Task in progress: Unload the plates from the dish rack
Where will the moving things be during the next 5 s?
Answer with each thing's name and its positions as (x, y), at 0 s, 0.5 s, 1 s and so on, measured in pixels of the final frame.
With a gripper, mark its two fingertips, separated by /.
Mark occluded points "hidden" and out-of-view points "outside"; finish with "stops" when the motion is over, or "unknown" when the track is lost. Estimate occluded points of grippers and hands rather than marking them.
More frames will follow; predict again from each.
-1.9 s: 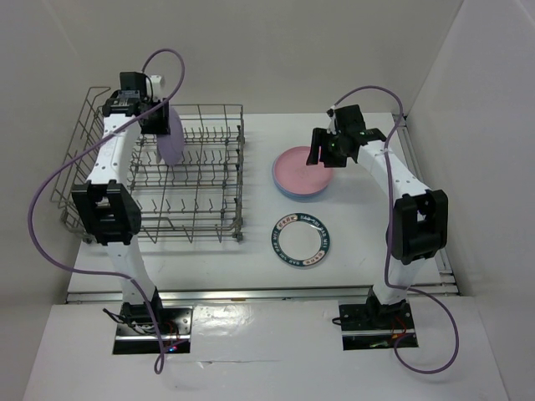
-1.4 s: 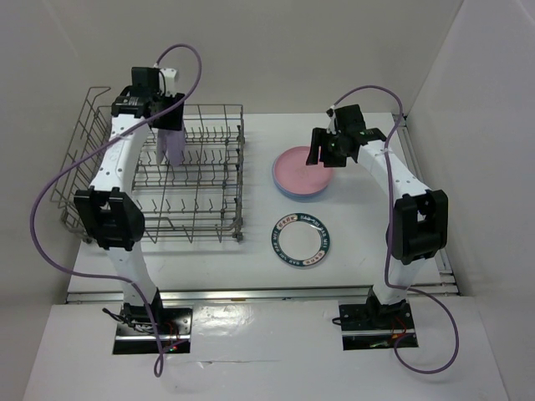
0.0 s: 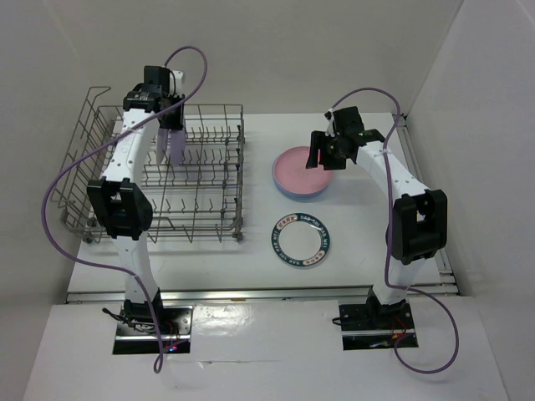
purple plate: (177, 137) (177, 135) (180, 137) (177, 125) (183, 106) hidden (262, 138) (266, 138) (288, 137) (302, 155) (302, 164)
robot's left gripper: (173, 127)/(181, 128) (174, 123)/(181, 124) (175, 124)/(182, 125) (167, 110)/(172, 109) (191, 101)/(193, 101) (238, 135)/(239, 136) (273, 163)/(274, 165) (281, 167)/(282, 169) (273, 156)/(285, 184) (206, 136)/(228, 155) (182, 136)/(208, 150)
robot's right gripper: (307, 167)/(324, 168) (307, 167)/(324, 169) (307, 161)/(324, 163) (302, 160)/(319, 161) (299, 151)/(316, 154) (308, 123)/(324, 130) (297, 121)/(311, 132) (292, 142)/(292, 142) (301, 142)/(301, 142) (328, 162)/(328, 162) (324, 170)/(327, 171)

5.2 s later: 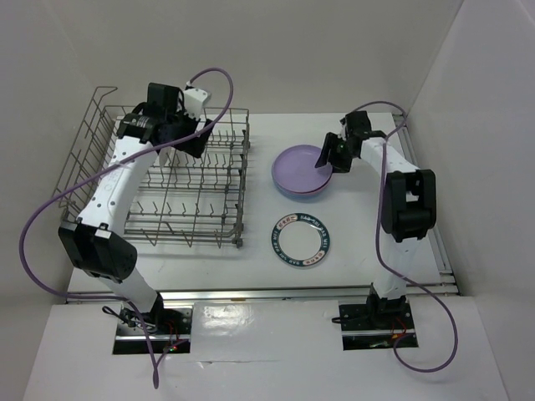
white plate with thin dark rim: (166, 140) (166, 140) (166, 140) (165, 140) (162, 139) (158, 131) (150, 112) (275, 160) (278, 159) (294, 156) (309, 165)
robot's left gripper: (178, 136)/(204, 149) (179, 136)/(204, 149) (165, 133)/(193, 143) (157, 137)/(173, 140) (165, 136)/(168, 136) (161, 126)/(164, 126) (167, 102)/(170, 103) (257, 161)/(258, 164) (278, 168)/(277, 170) (277, 158)/(277, 184) (222, 152)/(241, 178)
robot's right gripper: (316, 166)/(329, 171) (322, 161)/(340, 163) (316, 169)/(319, 170) (307, 165)/(310, 166) (288, 163)/(292, 164) (234, 162)/(247, 164) (245, 148)/(261, 153) (299, 118)/(315, 125) (293, 156)/(302, 162) (301, 156)/(301, 156) (331, 167)/(331, 167)

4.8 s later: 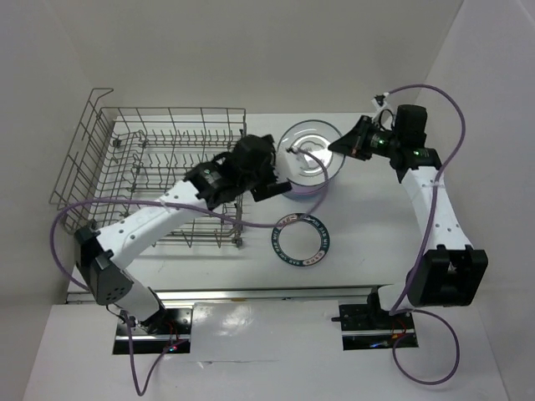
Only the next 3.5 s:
white plate with thin dark rim: (311, 153) (306, 191) (300, 229) (303, 236) (302, 238) (293, 239) stops
robot's left gripper: (258, 154)/(270, 183) (186, 161)/(210, 180) (180, 163)/(206, 179) (179, 165)/(205, 181) (179, 164)/(205, 180) (179, 163)/(205, 179) (176, 163)/(202, 179) (86, 163)/(121, 162)
robot's right gripper: (329, 147)/(329, 147) (326, 218)/(327, 218) (316, 226)/(316, 226) (312, 227)/(324, 232) (313, 232)/(331, 237) (305, 236)/(324, 237) (309, 228)/(332, 230) (341, 174)/(369, 189)

